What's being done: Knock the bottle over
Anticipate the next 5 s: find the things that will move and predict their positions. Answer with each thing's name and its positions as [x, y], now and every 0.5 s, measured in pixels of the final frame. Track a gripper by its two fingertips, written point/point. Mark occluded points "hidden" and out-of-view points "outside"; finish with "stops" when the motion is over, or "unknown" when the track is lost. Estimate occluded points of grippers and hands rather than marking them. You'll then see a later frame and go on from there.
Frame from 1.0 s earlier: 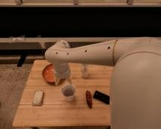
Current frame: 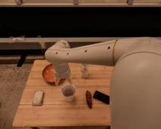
clear plastic bottle: [85, 68] [85, 68] [85, 68] [85, 68] [85, 68] [85, 68] [85, 68] [85, 69] [82, 69] [80, 69] [78, 73]
robot's right gripper: [56, 84]/[72, 83] [56, 84]/[72, 83] [56, 84]/[72, 83] [57, 83]/[73, 82] [67, 73]/[82, 71] [76, 65]/[89, 63] [79, 62]/[92, 60] [78, 63]/[90, 61] [72, 65]/[84, 63] [69, 66]/[82, 65] [68, 66]/[81, 66]

